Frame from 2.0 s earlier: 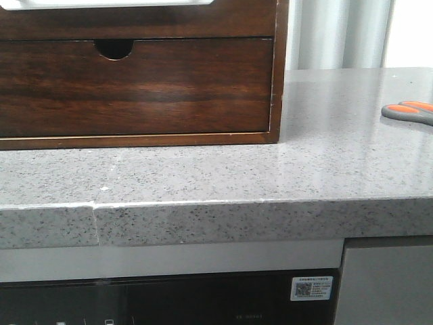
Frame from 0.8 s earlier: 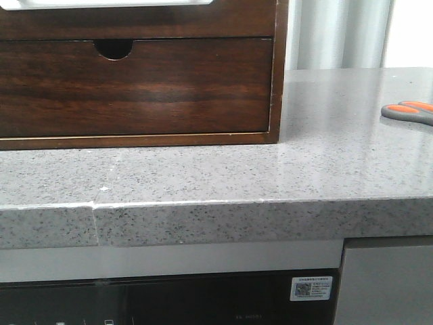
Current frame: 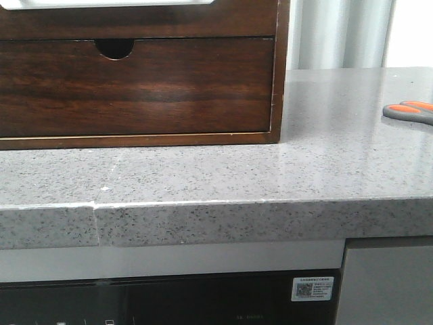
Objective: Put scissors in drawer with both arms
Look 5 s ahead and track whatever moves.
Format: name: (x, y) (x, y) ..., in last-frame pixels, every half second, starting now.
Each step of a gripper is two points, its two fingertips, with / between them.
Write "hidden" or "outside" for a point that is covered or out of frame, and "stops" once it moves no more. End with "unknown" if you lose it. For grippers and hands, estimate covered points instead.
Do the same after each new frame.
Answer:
wooden drawer with white handle: (129, 15) (129, 15) (129, 15) (129, 15) (129, 15) (129, 15) (129, 15) (129, 15) (131, 17) (137, 22) (138, 24)
left gripper: outside outside outside outside outside outside (66, 11)/(48, 7) (66, 4)/(52, 2) (50, 3)/(39, 1) outside outside

